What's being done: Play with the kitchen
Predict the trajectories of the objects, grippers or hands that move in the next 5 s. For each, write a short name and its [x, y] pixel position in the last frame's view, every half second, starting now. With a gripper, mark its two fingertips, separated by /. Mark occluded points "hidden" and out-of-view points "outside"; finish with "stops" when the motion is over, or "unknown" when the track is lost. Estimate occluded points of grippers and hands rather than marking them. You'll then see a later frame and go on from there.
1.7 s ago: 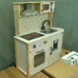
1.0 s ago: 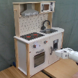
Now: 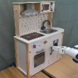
gripper: [53, 46]/[58, 47] [52, 45]/[57, 46] [51, 43]/[55, 45] [49, 42]/[53, 44] [49, 41]/[52, 43] [48, 40]/[51, 43] [47, 40]/[49, 44] [46, 41]/[48, 45] [44, 40]/[46, 44] [44, 41]/[45, 43] [44, 42]/[44, 42]

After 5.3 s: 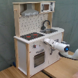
gripper: [44, 42]/[44, 42] [45, 42]/[45, 42] [45, 42]/[45, 42] [45, 42]/[45, 42] [45, 42]/[45, 42] [45, 42]/[45, 42] [43, 43]/[47, 41] [43, 42]/[48, 41] [44, 39]/[49, 38] [46, 34]/[50, 33] [47, 29]/[51, 28]

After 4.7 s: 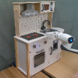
gripper: [46, 32]/[51, 32] [47, 27]/[51, 27] [47, 23]/[52, 23] [47, 18]/[53, 18] [48, 14]/[53, 14] [47, 12]/[53, 12] [47, 11]/[52, 11] [47, 11]/[52, 11] [47, 11]/[51, 11] [45, 11]/[50, 11] [44, 11]/[48, 10]

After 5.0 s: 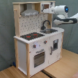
white toy microwave door: [47, 7] [47, 7] [47, 7] [47, 7] [47, 7] [48, 7] [49, 7] [50, 7] [51, 7] [51, 7] [49, 7]
gripper: [44, 11]/[48, 10] [42, 10]/[46, 10] [40, 9]/[45, 9] [41, 9]/[43, 9] [43, 9]/[43, 9] [45, 9]/[45, 9] [46, 9]/[46, 9] [48, 9]/[48, 9] [50, 9]/[50, 9] [49, 9]/[51, 9] [49, 7]/[52, 7]

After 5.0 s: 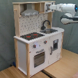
gripper: [49, 7]/[52, 7] [47, 6]/[51, 7] [46, 4]/[50, 6] [45, 3]/[48, 5] [44, 1]/[47, 4] [43, 0]/[46, 3] outside/[46, 3] [42, 1]/[45, 4] [42, 2]/[45, 5] [41, 3]/[44, 7] [41, 3]/[44, 8]

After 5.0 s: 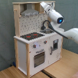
gripper: [41, 3]/[44, 8] [42, 4]/[44, 9] [42, 4]/[45, 10] [43, 4]/[45, 10] [43, 4]/[45, 10] [43, 4]/[44, 11] [43, 4]/[44, 12] [43, 4]/[43, 12] [43, 4]/[43, 11] [43, 8]/[43, 8] [43, 8]/[43, 8]

